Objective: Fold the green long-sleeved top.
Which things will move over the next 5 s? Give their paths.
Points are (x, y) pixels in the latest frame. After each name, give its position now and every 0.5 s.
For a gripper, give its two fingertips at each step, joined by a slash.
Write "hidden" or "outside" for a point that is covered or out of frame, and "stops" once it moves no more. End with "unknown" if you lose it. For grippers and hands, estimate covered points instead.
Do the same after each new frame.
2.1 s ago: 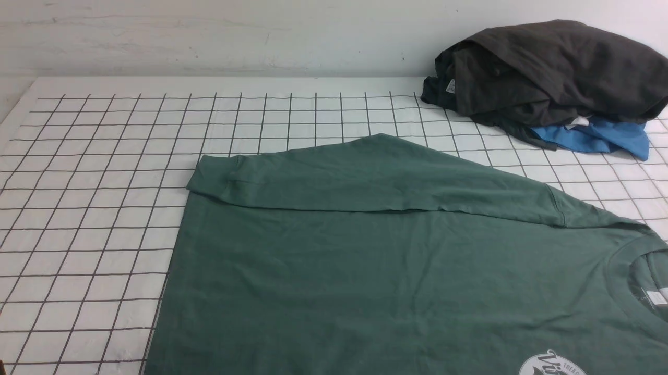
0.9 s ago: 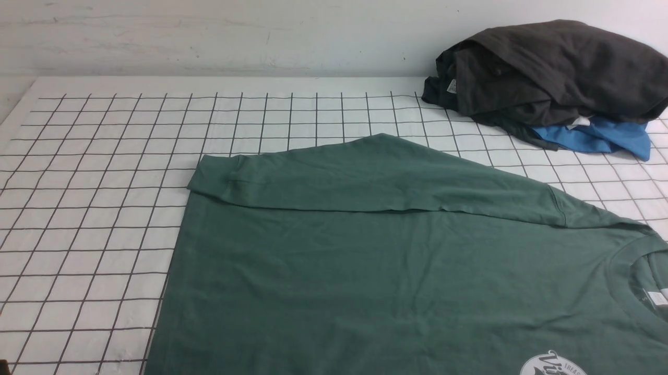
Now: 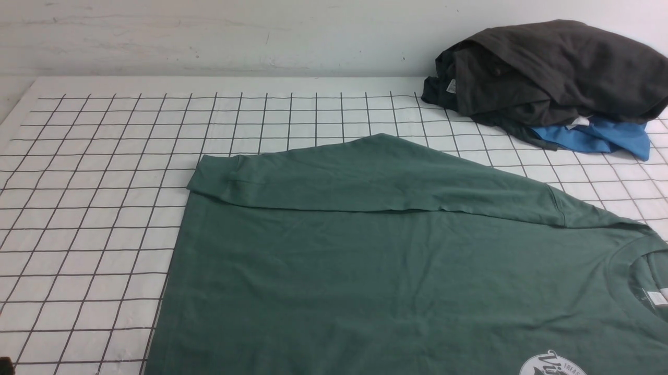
robot's left gripper: (3, 371)/(3, 371) (52, 344)/(52, 344) (46, 325)/(46, 325) (55, 314)/(55, 314) outside outside outside (203, 344)/(205, 347) (201, 313)/(203, 316) (202, 315)/(210, 322) (212, 299)/(238, 320)
robot's right gripper: outside outside outside (666, 220)/(666, 220) (576, 329)/(576, 329) (574, 321)/(574, 321) (574, 320)/(574, 320) (570, 310)/(570, 310) stops

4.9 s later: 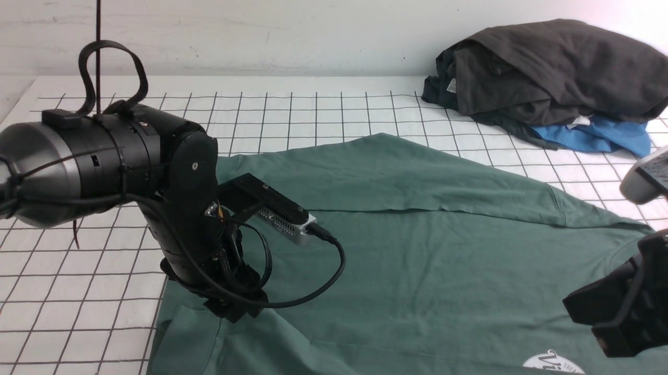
robot's left gripper: (212, 293)/(237, 314) (170, 294)/(200, 310) (175, 311)/(197, 323) (191, 313)/(192, 314) (243, 217)/(243, 217) (231, 233)/(239, 237) (152, 319)/(187, 337) outside outside outside outside

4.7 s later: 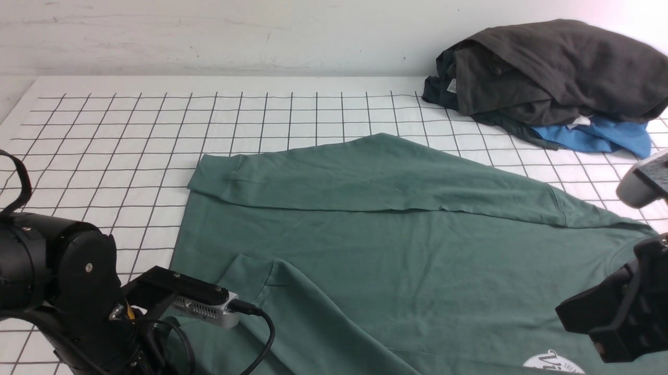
robot's left gripper: outside outside outside outside outside (129, 302)/(163, 317) (177, 192)/(204, 198) (190, 167)/(214, 171) (200, 177)/(214, 179) (219, 170)/(220, 170) (171, 247)/(171, 247)
robot's right gripper: (567, 316)/(567, 316) (567, 316)/(567, 316) (566, 316)/(566, 316) (565, 316)/(565, 316) (565, 316)/(565, 316) (567, 315)/(567, 315) (575, 324)/(575, 324) (585, 283)/(585, 283) (566, 262)/(566, 262) (564, 257)/(564, 257) (565, 253)/(565, 253)

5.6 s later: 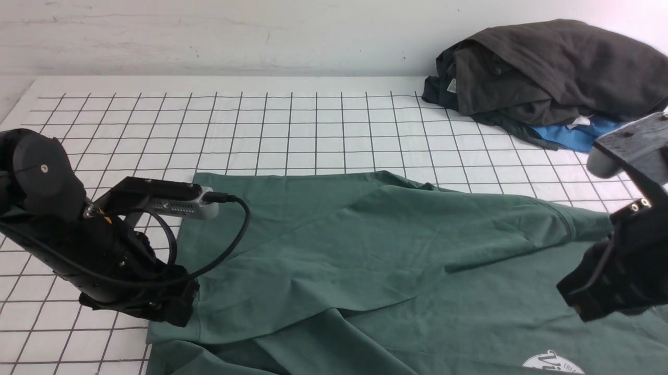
green long-sleeved top: (402, 283) (402, 283) (402, 283) (402, 283) (402, 283) (402, 283) (402, 283) (400, 284) (399, 284) (395, 276) (390, 266)
robot's left gripper: (151, 310)/(184, 317) outside outside outside outside outside outside outside outside outside outside
robot's right gripper: (569, 290)/(569, 290) (578, 328)/(578, 328) (576, 330)/(576, 330) (576, 331)/(576, 331) (573, 332)/(573, 332) (573, 332)/(573, 332) (571, 334)/(571, 334) outside outside outside outside

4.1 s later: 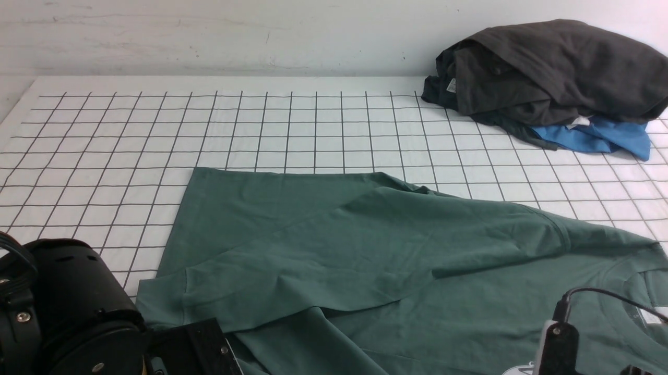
green long-sleeved top: (399, 284) (394, 274) (389, 264) (384, 254) (386, 236) (386, 233) stops
robot's left gripper: outside outside outside (163, 187)/(164, 189) (169, 162)/(170, 163) (191, 173)/(192, 175) (170, 159)/(186, 170) (175, 142)/(191, 151) (190, 156)/(190, 156) (215, 165)/(215, 165) (242, 165)/(242, 165)
robot's right gripper: outside outside (588, 373)/(588, 368) (562, 216)/(563, 213) (517, 188)/(519, 185) (502, 198)/(504, 196) (505, 191)/(519, 179) (449, 217)/(456, 210) (444, 164)/(444, 164) (560, 112)/(560, 112) (658, 222)/outside

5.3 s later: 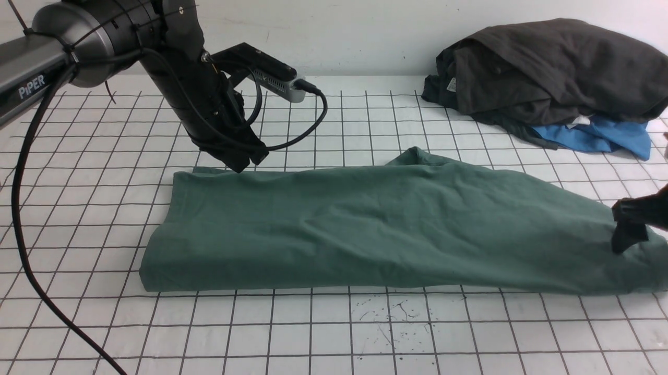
green long-sleeved top: (389, 229) (389, 229) (410, 228) (414, 209) (357, 222) (342, 228) (341, 231) stops
robot's left gripper: (241, 166)/(241, 166) (240, 168)/(240, 168) (238, 169)/(238, 169) (169, 71)/(169, 71) outside (63, 23)/(63, 23) (44, 26)/(44, 26) outside outside outside outside
robot's right gripper: (622, 246)/outside (615, 261)/(659, 266) (658, 238)/(661, 238) (616, 74)/(619, 73) (308, 139)/(310, 138) (238, 191)/(255, 186) (293, 187)/(311, 177) (251, 253)/(251, 253) (258, 82)/(258, 82) (450, 142)/(450, 142) outside

